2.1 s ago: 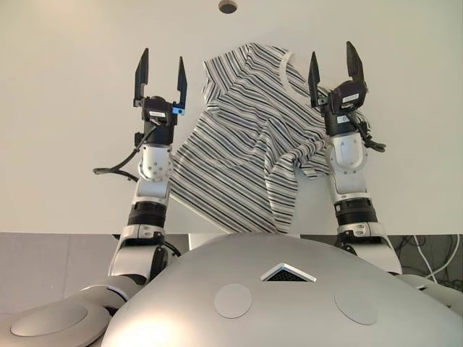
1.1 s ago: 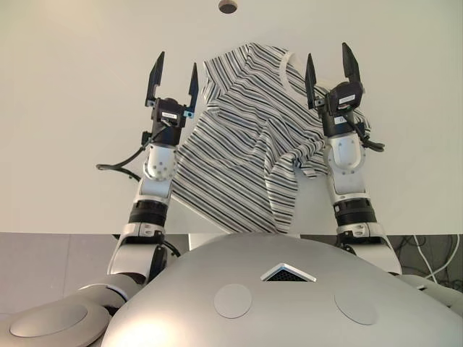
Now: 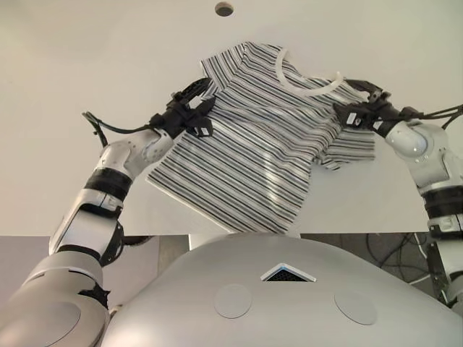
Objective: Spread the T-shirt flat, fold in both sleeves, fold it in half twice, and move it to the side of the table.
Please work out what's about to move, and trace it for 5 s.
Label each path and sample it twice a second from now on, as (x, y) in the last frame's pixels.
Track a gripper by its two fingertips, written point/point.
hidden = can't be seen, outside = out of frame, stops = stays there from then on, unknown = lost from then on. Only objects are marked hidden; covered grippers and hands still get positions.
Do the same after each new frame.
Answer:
striped T-shirt: (259, 134) (255, 122) (252, 110) (250, 113) (260, 116) (271, 122) (273, 124) stops
left gripper: (211, 79)/(216, 97) (203, 71)/(213, 91) (194, 64)/(210, 86) (120, 0)/(173, 0) (75, 0)/(135, 0) (114, 6)/(148, 7) (150, 29)/(168, 32) (185, 54)/(190, 60) (198, 66)/(196, 71) (205, 70)/(204, 74) (218, 71)/(217, 75)
right gripper: (333, 104)/(345, 80) (327, 85)/(345, 58) (320, 67)/(345, 36) (276, 175)/(278, 149) (302, 187)/(302, 161) (321, 189)/(321, 164) (352, 131)/(369, 105) (387, 54)/(426, 30) (398, 26)/(444, 1) (388, 31)/(433, 6) (366, 41)/(406, 18)

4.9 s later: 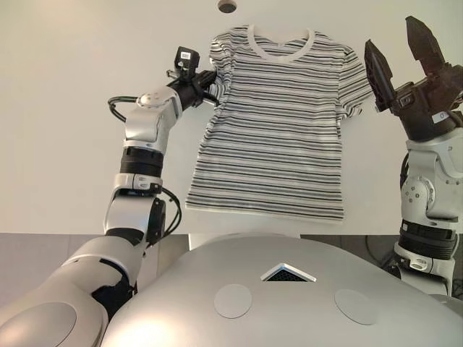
left gripper: (216, 72)/(215, 75) (225, 67)/(228, 72) (234, 63)/(240, 68) (230, 52)/(243, 58) (169, 15)/(205, 16) (138, 0)/(183, 0) (143, 0)/(187, 0) (149, 0)/(191, 0) (158, 0)/(196, 0) (164, 70)/(187, 76) (169, 157)/(174, 172)
right gripper: (368, 40)/(408, 17) (358, 46)/(396, 24) (348, 53)/(384, 31) (344, 62)/(375, 44) (367, 84)/(381, 81) (366, 87)/(375, 89) (360, 82)/(372, 83) (358, 84)/(361, 80) (328, 65)/(331, 61) (337, 116)/(340, 109) (356, 186)/(358, 174)

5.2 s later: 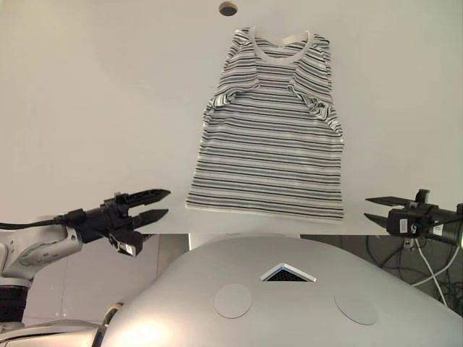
striped T-shirt: (269, 129) (269, 129) (269, 129) (269, 129) (266, 132) (261, 146) (260, 143) (261, 123) (262, 104) (262, 100) (279, 98)
left gripper: (171, 192)/(169, 210) (196, 189)/(188, 207) (199, 197)/(194, 206) (198, 200)/(194, 205) (190, 200)/(187, 205) (183, 216)/(181, 224) (185, 191)/(184, 202) (189, 131)/(191, 146) (193, 70)/(199, 89) (148, 19)/(188, 29) (130, 0)/(188, 0)
right gripper: (364, 214)/(365, 200) (347, 218)/(347, 203) (333, 213)/(329, 198) (331, 209)/(326, 200) (340, 204)/(335, 198) (356, 205)/(348, 198) (351, 178)/(347, 169) (334, 128)/(335, 118) (317, 78)/(324, 67) (307, 33)/(317, 20) (317, 50)/(323, 37)

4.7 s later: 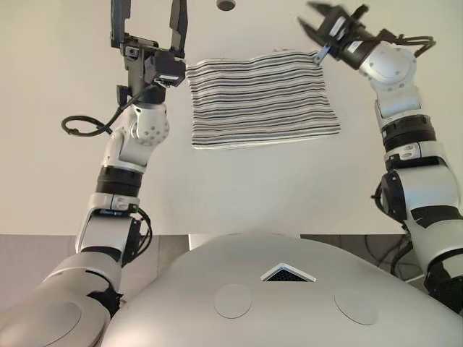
striped T-shirt: (262, 100) (290, 97) (255, 122) (242, 133) stops
left gripper: (122, 0)/(181, 0) (136, 0)/(193, 0) (128, 0)/(185, 0) (184, 8)/(214, 35) (194, 119)/(205, 145) (199, 182)/(196, 206) (220, 180)/(211, 202) (219, 181)/(214, 193) (219, 182)/(216, 186) stops
right gripper: (297, 17)/(307, 3) (329, 71)/(333, 60) (294, 140)/(292, 130) (268, 177)/(266, 163) (306, 129)/(312, 112) (341, 156)/(350, 134) (327, 162)/(332, 139) (311, 178)/(309, 152) (297, 190)/(289, 163) (290, 186)/(281, 165) (284, 182)/(272, 167)

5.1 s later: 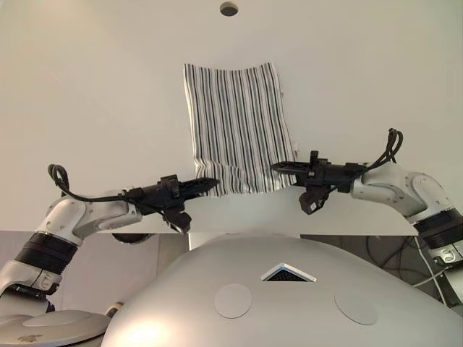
striped T-shirt: (242, 131) (242, 131) (245, 149) (242, 143) (239, 136) (239, 130) (242, 124) (241, 121) (252, 105) (329, 82) (419, 78)
left gripper: (218, 181)/(215, 186) (219, 181)/(216, 186) (224, 200)/(220, 203) (210, 163)/(206, 169) (196, 127)/(193, 135) (186, 98)/(189, 113) (176, 75)/(194, 99) (132, 28)/(179, 44) (102, 0)/(170, 11) (93, 0)/(162, 15) (85, 1)/(152, 22)
right gripper: (282, 181)/(271, 167) (279, 176)/(274, 171) (292, 187)/(287, 182) (283, 157)/(277, 151) (273, 128)/(268, 120) (265, 100)/(265, 87) (258, 84)/(267, 60) (238, 108)/(244, 84) (238, 110)/(245, 88) (315, 85)/(325, 70) (402, 78)/(411, 67)

